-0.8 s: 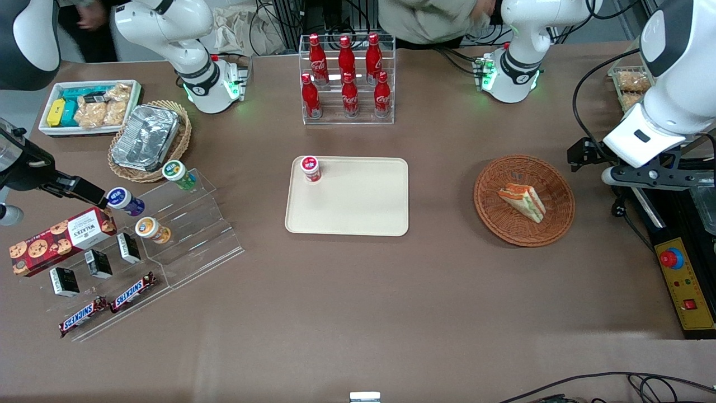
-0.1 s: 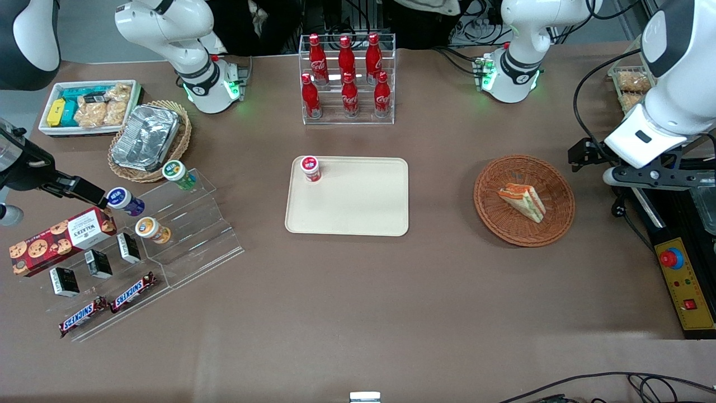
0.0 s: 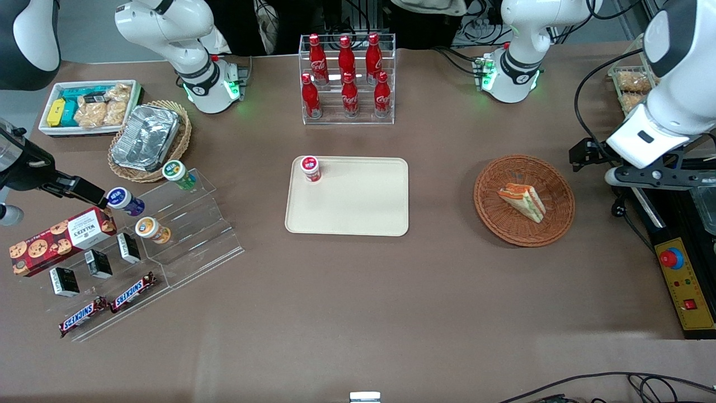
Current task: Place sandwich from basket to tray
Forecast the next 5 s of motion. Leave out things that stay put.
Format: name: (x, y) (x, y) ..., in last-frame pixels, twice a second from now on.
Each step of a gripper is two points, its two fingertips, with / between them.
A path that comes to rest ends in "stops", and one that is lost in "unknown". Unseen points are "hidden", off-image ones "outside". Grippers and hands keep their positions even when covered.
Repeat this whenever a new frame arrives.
wrapped triangular sandwich: (524, 201) (524, 201) (524, 201) (524, 201) (524, 201) (524, 201) (524, 201) (524, 201) (524, 201) (528, 201) (542, 194)
gripper: (574, 168)/(618, 171) (586, 159)/(625, 159) (565, 163)/(600, 159) (541, 180)/(570, 167) (532, 193)/(555, 175) (527, 202)/(546, 182) (523, 204)/(540, 185) (516, 206)/(533, 187) (516, 206)/(532, 189) (522, 203)/(528, 196) (543, 196)/(546, 192)

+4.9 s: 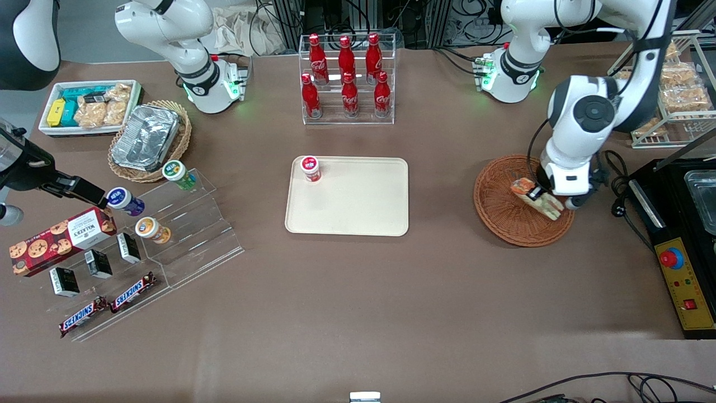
wrapped triangular sandwich: (538, 198) (550, 182) (563, 166) (502, 164) (442, 167) (400, 179) (394, 188) (387, 198) stops
gripper: (535, 198)/(538, 194) (564, 179)/(568, 176) (562, 164)/(567, 161) (503, 154)/(508, 152) (426, 151)/(430, 150) (388, 164)/(393, 164) (385, 181)/(389, 182) (380, 187)/(383, 188) (377, 188)/(391, 191) (396, 182)/(428, 187) (473, 168)/(511, 175)

